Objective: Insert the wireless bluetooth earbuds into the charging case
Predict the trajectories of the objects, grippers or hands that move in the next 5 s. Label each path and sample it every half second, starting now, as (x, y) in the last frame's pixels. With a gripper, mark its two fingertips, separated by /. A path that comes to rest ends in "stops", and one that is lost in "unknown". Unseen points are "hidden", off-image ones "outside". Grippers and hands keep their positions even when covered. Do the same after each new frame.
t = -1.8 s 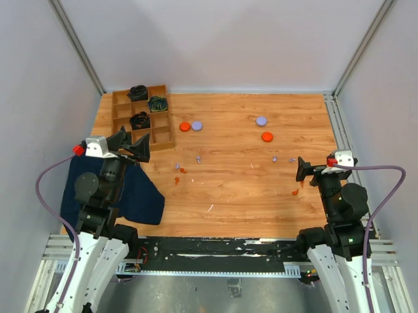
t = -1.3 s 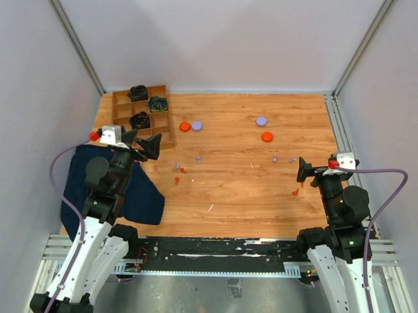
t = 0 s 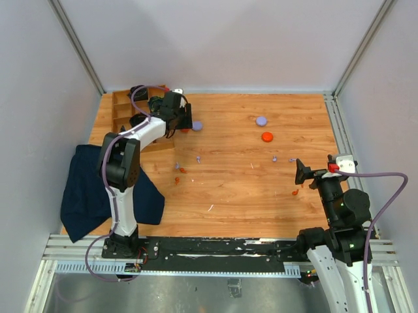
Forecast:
round orange charging case: (185, 127) (186, 127) (186, 127) (186, 127) (187, 128) (194, 137) (201, 146) (206, 149) (209, 149) stops
robot's left gripper: (177, 124)/(190, 124) (177, 125)/(190, 124) (178, 126)/(191, 125) (180, 127)/(190, 126) (181, 129)/(192, 127) (189, 138)/(198, 134) (198, 148)/(205, 141) (203, 149)/(207, 141) (208, 151)/(212, 143) stops
robot's right gripper: (298, 158)/(328, 154) (298, 158)/(328, 154) (298, 158)/(328, 154) (297, 158)/(327, 154) (286, 160)/(313, 153) (264, 163)/(285, 152) (238, 163)/(257, 152) (214, 165)/(232, 152) (204, 159)/(220, 149) (206, 150)/(217, 144) (205, 150)/(213, 147)

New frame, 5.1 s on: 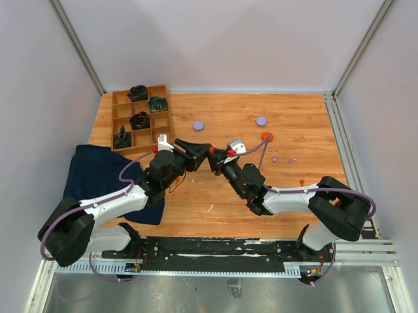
round orange charging case: (212, 149) (215, 147) (226, 147) (227, 163) (228, 176) (227, 177) (226, 176) (224, 172) (219, 167) (216, 164) (215, 164)
robot's left gripper: (207, 153)/(209, 144) (203, 154)/(208, 142) (203, 152)/(216, 156) (212, 157)/(221, 177) (224, 167)/(225, 182) (226, 174)/(226, 185) (227, 177)/(227, 182) (223, 173)/(224, 177) (216, 166)/(217, 171) (213, 164)/(214, 169) (214, 164)/(214, 169)
robot's right gripper: (206, 150)/(211, 147) (212, 149)/(217, 147) (225, 150)/(229, 146) (228, 171)/(229, 165) (230, 180)/(230, 174) (229, 181)/(229, 176) (229, 181)/(229, 176) (233, 179)/(234, 166) (226, 179)/(230, 166) (222, 170)/(225, 159) (219, 170)/(220, 161)

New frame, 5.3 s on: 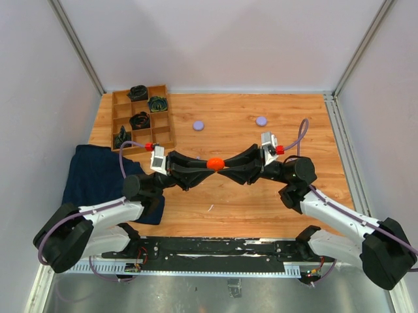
round orange charging case: (216, 164) (216, 164) (217, 168) (218, 172) (218, 174) (217, 171) (217, 169) (217, 169) (218, 170) stops
robot's left gripper: (214, 164)/(214, 169) (214, 164)/(215, 169) (211, 161)/(213, 176) (216, 164)/(218, 178) (218, 171)/(218, 176) (215, 167)/(216, 172) (217, 166)/(217, 171) (216, 164)/(217, 174) (216, 161)/(219, 177) (217, 158)/(221, 174) (219, 154)/(223, 168)
robot's right gripper: (218, 170)/(219, 163) (218, 169)/(218, 164) (220, 172)/(220, 167) (221, 179)/(221, 174) (220, 180)/(220, 172) (219, 179)/(219, 169) (216, 176)/(216, 167) (216, 175)/(216, 169) (217, 177)/(217, 171) stops

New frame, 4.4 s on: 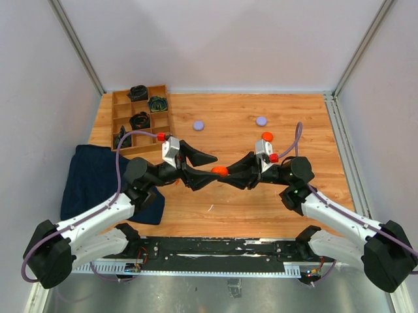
round orange charging case: (219, 171) (220, 171) (221, 171) (223, 170) (227, 170) stops
robot's left gripper: (217, 159)/(220, 174) (219, 156)/(222, 170) (218, 148)/(224, 162) (200, 145)/(216, 156) (177, 164)/(198, 164) (170, 173)/(185, 170) (171, 175)/(181, 174) (174, 176)/(180, 176) (174, 178)/(182, 177) (174, 179)/(179, 179) (178, 177)/(181, 177)
robot's right gripper: (218, 177)/(218, 171) (219, 176)/(220, 171) (220, 178)/(220, 172) (222, 177)/(223, 172) (225, 179)/(226, 173) stops

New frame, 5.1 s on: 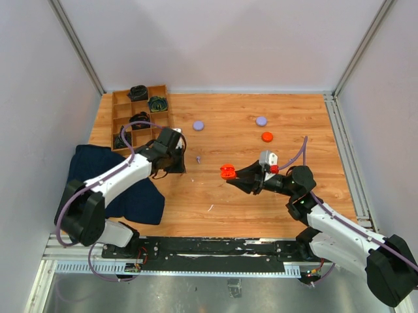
round orange charging case: (228, 171) (229, 165) (228, 162) (229, 161) (230, 160) (231, 160) (231, 159) (231, 159) (232, 159) (231, 160) (229, 164)
orange earbud: hidden hidden (213, 155) (219, 157) (225, 158) (231, 160) hidden hidden hidden hidden hidden
robot's left gripper: (181, 170)/(185, 170) (196, 152)/(199, 152) (211, 149)/(214, 149) (225, 153)/(227, 154) (229, 154)/(231, 155) (229, 155)/(232, 156) (228, 156)/(233, 158) (226, 156)/(233, 159) (229, 155)/(236, 159) (229, 155)/(237, 162) (230, 150)/(239, 159)
robot's right gripper: (227, 179)/(228, 174) (227, 173)/(229, 168) (226, 169)/(228, 164) (226, 168)/(228, 163) (226, 168)/(228, 163) (227, 167)/(229, 162) (228, 167)/(230, 162) (228, 167)/(229, 162) (228, 167)/(230, 162) (227, 168)/(228, 163) (224, 173)/(225, 168)

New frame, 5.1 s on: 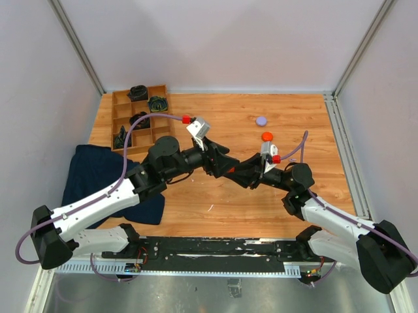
robot's left gripper: (229, 150)/(239, 160) (213, 147)/(223, 157) (209, 155)/(216, 163) (188, 161)/(202, 161) (186, 167)/(200, 165) (186, 170)/(200, 169) (180, 175)/(195, 173) (178, 168)/(187, 167) (177, 168)/(186, 168) stops

